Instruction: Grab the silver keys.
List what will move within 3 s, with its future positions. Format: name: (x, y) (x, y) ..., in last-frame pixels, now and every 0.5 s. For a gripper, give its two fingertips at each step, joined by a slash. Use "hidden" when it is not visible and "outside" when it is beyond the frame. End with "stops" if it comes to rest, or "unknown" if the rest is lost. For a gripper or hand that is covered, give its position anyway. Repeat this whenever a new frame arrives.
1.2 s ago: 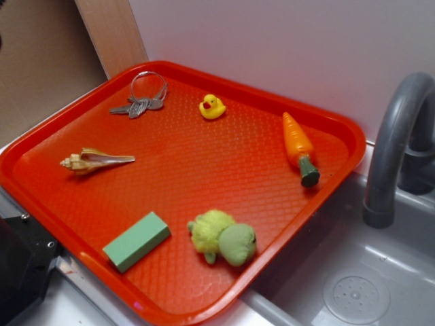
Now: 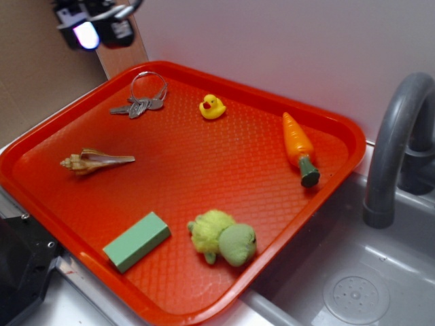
robot's right gripper: (94, 50)/(122, 47) (100, 28)/(121, 31) (136, 65)/(159, 69) (127, 76)/(143, 88) (145, 93)/(160, 98) (153, 98)/(160, 101) (148, 90)/(152, 91)

